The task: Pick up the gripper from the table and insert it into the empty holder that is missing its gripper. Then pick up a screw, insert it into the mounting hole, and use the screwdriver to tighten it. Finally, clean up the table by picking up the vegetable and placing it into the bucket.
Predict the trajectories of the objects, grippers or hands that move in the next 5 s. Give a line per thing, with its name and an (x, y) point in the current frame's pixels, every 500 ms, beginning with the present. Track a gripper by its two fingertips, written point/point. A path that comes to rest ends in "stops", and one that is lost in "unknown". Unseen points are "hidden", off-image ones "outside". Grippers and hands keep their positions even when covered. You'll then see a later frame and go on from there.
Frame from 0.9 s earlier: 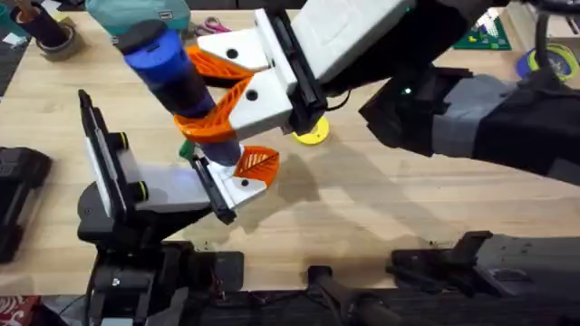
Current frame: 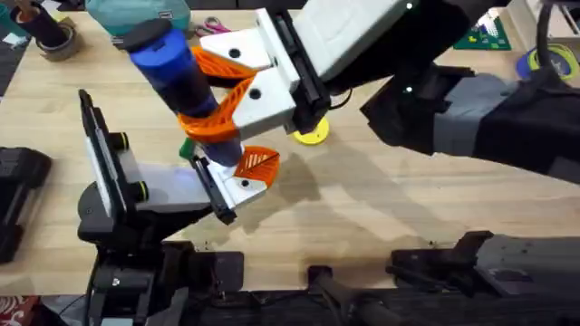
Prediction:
blue electric screwdriver: (188, 94) (191, 94) (193, 94) (201, 79) (210, 59) (241, 42) (343, 41) (376, 61) (384, 91) stops
left gripper: (277, 152)/(279, 155) (277, 152)/(279, 155) (277, 152)/(279, 155) (277, 152)/(279, 155) (277, 152)/(279, 155) (277, 152)/(279, 155) (277, 152)/(279, 155) (277, 152)/(279, 155) (277, 152)/(279, 155) (274, 147)/(282, 158) (247, 121)/(284, 161)
right gripper: (181, 53)/(178, 116) (184, 52)/(180, 116) (187, 51)/(182, 115) (188, 35)/(180, 80) (188, 16)/(178, 37) (214, 1)/(200, 6) (324, 14)/(308, 31) (362, 52)/(351, 70) (371, 83)/(363, 104) (378, 65)/(367, 99) outside

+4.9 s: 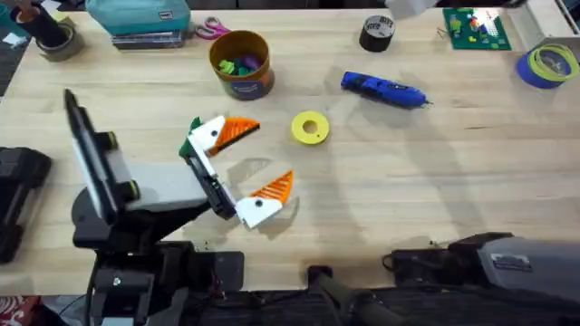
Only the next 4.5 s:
green toy vegetable: (192, 139) (192, 139) (192, 139) (192, 139) (192, 139) (189, 126) (174, 63) (208, 20) (237, 38) (237, 60)
left gripper: (260, 125)/(292, 170) (196, 105)/(251, 126) (178, 104)/(234, 119) (156, 121)/(212, 131) (172, 132)/(215, 141) (184, 125)/(199, 130) (168, 64)/(181, 68) (200, 22)/(212, 27) (220, 30)/(246, 37) (204, 35)/(252, 46)
right gripper: outside (471, 0)/(430, 3) (471, 58)/(420, 76) (470, 83)/(416, 107) (469, 89)/(415, 113) stops

